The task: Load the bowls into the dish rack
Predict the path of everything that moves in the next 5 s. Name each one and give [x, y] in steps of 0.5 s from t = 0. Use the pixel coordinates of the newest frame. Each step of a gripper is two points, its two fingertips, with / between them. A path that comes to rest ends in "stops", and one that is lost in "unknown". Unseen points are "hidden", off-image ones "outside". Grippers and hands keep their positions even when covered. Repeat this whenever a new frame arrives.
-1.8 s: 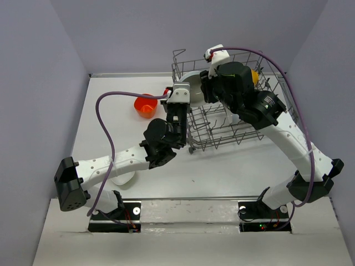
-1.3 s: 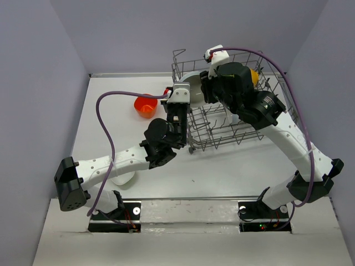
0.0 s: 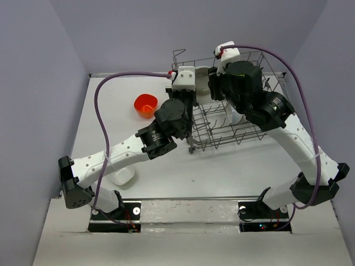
round white bowl: [204, 85] [207, 84] [208, 84] [210, 84] [209, 87] [209, 88] [211, 89] [211, 86] [210, 81] [210, 80] [212, 85]
robot's left gripper: [185, 78]/[185, 78] [190, 79]/[190, 79] [195, 80]/[195, 80] [198, 81]/[198, 81] [196, 79]/[203, 79] [197, 78]/[207, 79] [201, 84]/[202, 84] [200, 84]/[201, 84] [196, 79]/[198, 79] [198, 79]/[199, 79] [195, 71]/[208, 70]
robot's right gripper: [207, 83]/[214, 81] [211, 83]/[218, 81] [216, 84]/[223, 82] [218, 83]/[225, 82] [220, 84]/[225, 83] [224, 82]/[226, 82] [227, 80]/[229, 80] [223, 81]/[228, 80] [222, 80]/[227, 79] [226, 76]/[227, 76] [228, 80]/[229, 79]

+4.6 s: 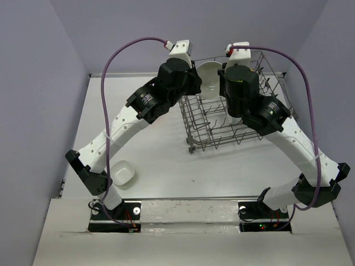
round white bowl: [210, 80] [213, 86] [214, 90] [229, 93] [228, 95] [226, 98] [224, 100] [222, 101] [223, 100] stops
robot's left gripper: [198, 79]/[200, 79] [195, 71]/[208, 70] [170, 67]/[186, 65] [133, 84]/[150, 82] [130, 91]/[147, 90] [132, 90]/[149, 89] [133, 90]/[150, 89] [134, 90]/[151, 90] [135, 91]/[152, 90] [137, 91]/[154, 91] [140, 91]/[157, 91]
robot's right gripper: [226, 76]/[227, 76] [229, 80]/[230, 79] [240, 80]/[241, 80] [241, 80]/[242, 80] [237, 84]/[237, 83] [234, 90]/[235, 89] [232, 93]/[233, 92] [231, 93]/[231, 93] [232, 93]/[232, 92] stops

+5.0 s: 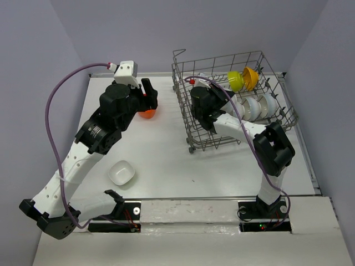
robot's left gripper: [140, 92]/[157, 91] [144, 93]/[160, 93] [144, 93]/[161, 93] [149, 93]/[165, 94] [160, 79]/[174, 79] [165, 70]/[177, 68] [168, 70]/[180, 68] [169, 70]/[181, 68] [169, 70]/[181, 68] [170, 71]/[182, 69] [173, 71]/[184, 69]

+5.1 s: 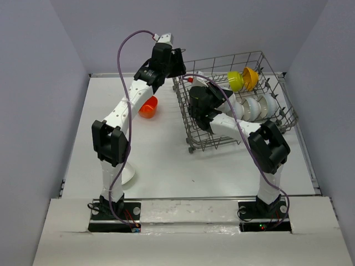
round white bowl: [224, 100] [224, 100] [224, 100] [225, 100] [225, 100] [225, 97] [222, 99] [220, 101] [219, 103] stops
grey wire dish rack: [231, 101] [231, 101] [231, 101] [231, 101] [231, 101] [230, 104] [229, 104] [229, 105] [229, 106] stops
robot's left gripper: [174, 70]/[185, 68] [180, 73]/[191, 71] [171, 72]/[184, 71] [172, 75]/[184, 73] [181, 79]/[182, 79] [179, 81]/[180, 81] [178, 82]/[179, 82] stops
robot's right gripper: [232, 92]/[233, 91] [233, 92]/[233, 92] [233, 92]/[233, 91] [233, 92]/[234, 92] [233, 91]/[234, 90] [233, 88]/[234, 88] [229, 91]/[230, 90] [228, 93]/[228, 92] [227, 95]/[228, 95] stops

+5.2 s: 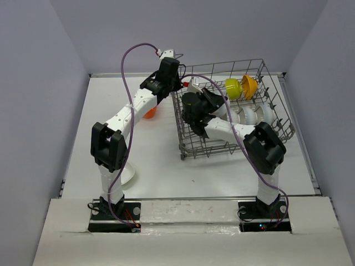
round white bowl: [218, 105] [218, 105] [219, 105] [221, 105] [211, 111] [212, 112] [216, 109] [221, 97] [226, 78] [220, 68] [219, 75]
robot's left gripper: [177, 84]/[178, 84] [177, 84]/[177, 84] [172, 85]/[179, 85] [169, 83]/[181, 82] [169, 78]/[185, 78] [161, 65]/[178, 63] stops
robot's right gripper: [225, 97]/[225, 97] [224, 97]/[225, 97] [225, 97]/[226, 96] [226, 96]/[227, 95] [216, 101]/[217, 100] [217, 102]/[217, 101] [224, 99]/[224, 99] [223, 99]/[223, 99] [234, 69]/[234, 69] [231, 61]/[232, 60] [229, 70]/[229, 69]

